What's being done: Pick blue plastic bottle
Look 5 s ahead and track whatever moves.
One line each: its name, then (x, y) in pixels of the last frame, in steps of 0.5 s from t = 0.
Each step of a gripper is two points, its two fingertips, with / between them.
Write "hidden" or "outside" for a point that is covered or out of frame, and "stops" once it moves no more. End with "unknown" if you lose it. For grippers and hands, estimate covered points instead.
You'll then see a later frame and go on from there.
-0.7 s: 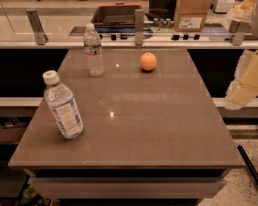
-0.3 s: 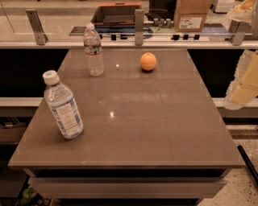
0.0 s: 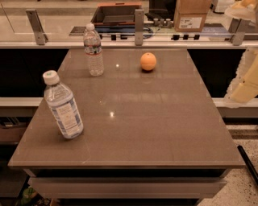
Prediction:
robot gripper: (227, 103)/(226, 12) (205, 103)/(199, 16) (175, 107)/(168, 23) (142, 110)/(137, 32) (124, 110)/(123, 36) (114, 108)/(116, 36) (106, 108)/(110, 44) (95, 113)/(102, 55) (83, 122)/(94, 66) (74, 129)/(85, 72) (62, 130)/(73, 78)

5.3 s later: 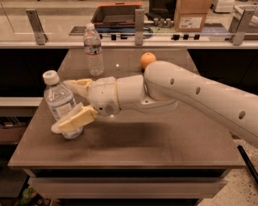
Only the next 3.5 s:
blue-labelled plastic bottle: (63, 108) (62, 108) (61, 108) (59, 112) (61, 106) (63, 95) (67, 77) (70, 60)
robot gripper: (54, 129)/(64, 83) (52, 124)/(60, 88) (50, 118)/(56, 92) (48, 123)/(53, 95) (51, 118)/(55, 90) (54, 108)/(58, 78) (58, 94)/(61, 61) (62, 79)/(65, 44)

